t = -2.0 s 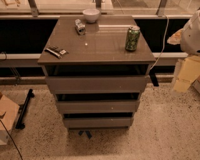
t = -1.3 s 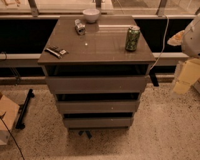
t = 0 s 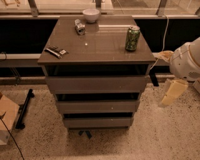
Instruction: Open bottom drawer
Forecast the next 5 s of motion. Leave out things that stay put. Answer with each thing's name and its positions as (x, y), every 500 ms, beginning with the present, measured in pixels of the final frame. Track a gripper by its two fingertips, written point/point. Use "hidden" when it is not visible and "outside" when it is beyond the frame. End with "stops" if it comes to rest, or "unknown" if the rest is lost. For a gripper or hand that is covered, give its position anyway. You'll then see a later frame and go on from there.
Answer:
robot gripper with yellow fingers: (156, 55)/(160, 106) (151, 62)/(153, 112) (143, 69)/(143, 116) (142, 71)/(140, 115) (141, 72)/(138, 115) (137, 76)/(133, 119) (133, 85)/(128, 126) (130, 90)/(123, 128) (127, 95)/(119, 130) (124, 99)/(116, 132) (123, 102)/(114, 134)

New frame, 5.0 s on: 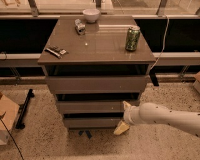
robot gripper with yellow fingers: (123, 102)/(114, 134) (125, 105)/(114, 134) (124, 108)/(113, 135) (124, 111)/(113, 136) (124, 113)/(112, 136) (124, 114)/(112, 136) (125, 116)/(111, 137) (124, 117)/(110, 137) (122, 118)/(109, 136) (121, 116)/(109, 134) (121, 115)/(109, 132)

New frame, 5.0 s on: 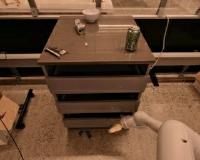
grey drawer: (98, 121) (98, 121) (98, 121) (98, 122) (97, 124) (98, 123) (98, 123) (98, 123) (98, 123) (98, 125) (98, 126)
robot gripper with yellow fingers: (121, 115)/(109, 132) (120, 114)/(108, 130) (119, 115)/(110, 127) (117, 117)/(112, 124) (114, 120)/(112, 126) (115, 119)/(112, 125) (118, 116)/(109, 128) (118, 117)/(109, 130) (116, 119)/(111, 129) (115, 124)/(112, 129) (115, 125)/(112, 130)

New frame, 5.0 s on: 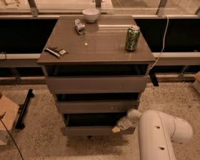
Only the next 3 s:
grey drawer: (98, 126) (98, 126) (98, 127) (98, 128) (98, 129) (98, 131) (98, 135)
robot gripper with yellow fingers: (115, 125)/(112, 130) (115, 125)/(112, 131) (114, 127)/(111, 134) (113, 130)/(109, 138) (115, 131)/(108, 142) (116, 134)/(107, 146) (116, 138)/(107, 149)

